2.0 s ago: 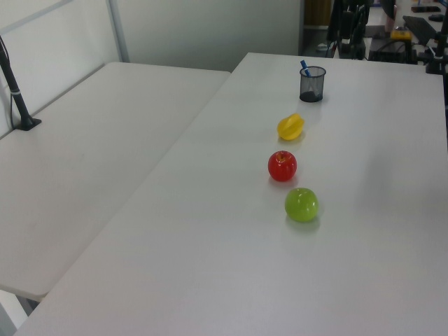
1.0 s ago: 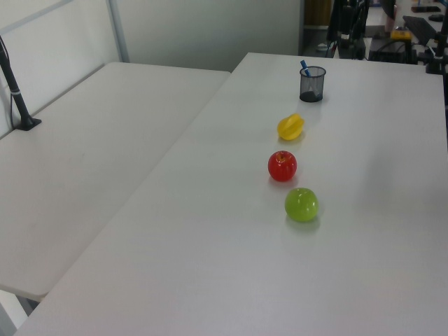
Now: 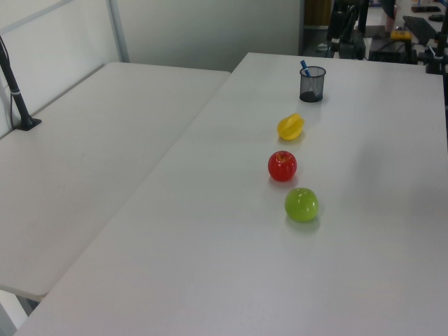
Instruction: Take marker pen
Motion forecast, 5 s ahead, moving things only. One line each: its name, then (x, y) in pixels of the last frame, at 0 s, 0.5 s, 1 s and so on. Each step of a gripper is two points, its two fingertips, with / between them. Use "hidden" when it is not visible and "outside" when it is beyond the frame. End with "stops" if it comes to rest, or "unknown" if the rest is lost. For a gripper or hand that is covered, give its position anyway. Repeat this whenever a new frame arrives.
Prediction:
blue and white marker pen: (309, 78) (309, 78) (309, 78) (309, 78) (309, 78) (309, 78) (309, 78) (309, 78) (310, 78) (310, 77) (305, 56)
gripper: (345, 39)/(333, 51) (332, 41)/(319, 53) (329, 44)/(314, 55) (331, 45)/(314, 55) (325, 48)/(307, 58) (324, 48)/(306, 55) (318, 54)/(303, 61) (312, 57)/(297, 63) (305, 61)/(301, 62) (304, 60)/(301, 62) (299, 35)/(296, 37)

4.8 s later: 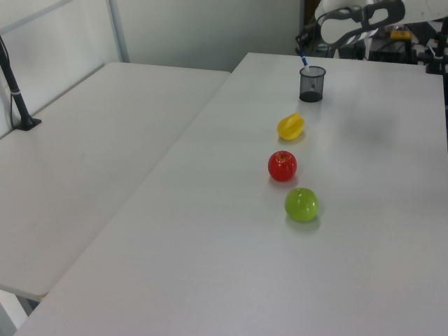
blue and white marker pen: (307, 68) (302, 38) (298, 52) (313, 77) (329, 99) (336, 119) (341, 140) (342, 157) (341, 163) stops
gripper: (301, 50)/(298, 51) (297, 15)/(293, 16) (288, 31)/(285, 32) (297, 58)/(294, 59) (308, 85)/(305, 87) (313, 106)/(311, 108) (316, 131)/(315, 133) (317, 153)/(316, 156) (317, 155)/(314, 161) (317, 153)/(313, 162) (313, 123)/(304, 137)

